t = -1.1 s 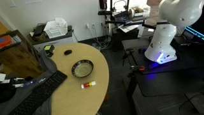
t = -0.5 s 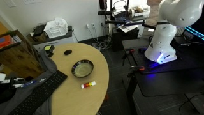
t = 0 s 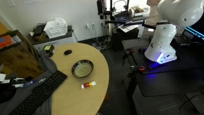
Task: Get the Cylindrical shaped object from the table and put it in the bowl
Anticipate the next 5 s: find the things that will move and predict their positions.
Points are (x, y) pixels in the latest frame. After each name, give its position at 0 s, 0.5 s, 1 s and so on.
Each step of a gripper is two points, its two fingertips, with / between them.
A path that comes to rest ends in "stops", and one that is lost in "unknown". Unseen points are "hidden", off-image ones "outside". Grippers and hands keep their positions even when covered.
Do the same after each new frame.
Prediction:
red and yellow glue stick with white ends: (88, 85) (88, 85) (88, 85) (88, 85) (88, 85) (88, 85) (88, 85) (88, 85) (88, 85) (84, 84) (77, 80)
gripper: (102, 13)/(102, 19) (93, 30)/(93, 37) (86, 50)/(88, 58) (82, 68)/(85, 79) (81, 77)/(83, 88) (82, 81)/(84, 91) (83, 81)/(84, 90) (83, 82)/(85, 91) (84, 84)/(84, 88) (83, 85)/(83, 89) (70, 79)/(70, 83)

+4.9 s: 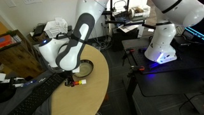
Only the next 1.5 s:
red and yellow glue stick with white ends: (78, 83) (75, 74) (79, 69) (84, 69)
gripper: (73, 83)/(73, 86) (70, 72)/(71, 75) (73, 68)/(73, 70) (73, 61)/(75, 67)

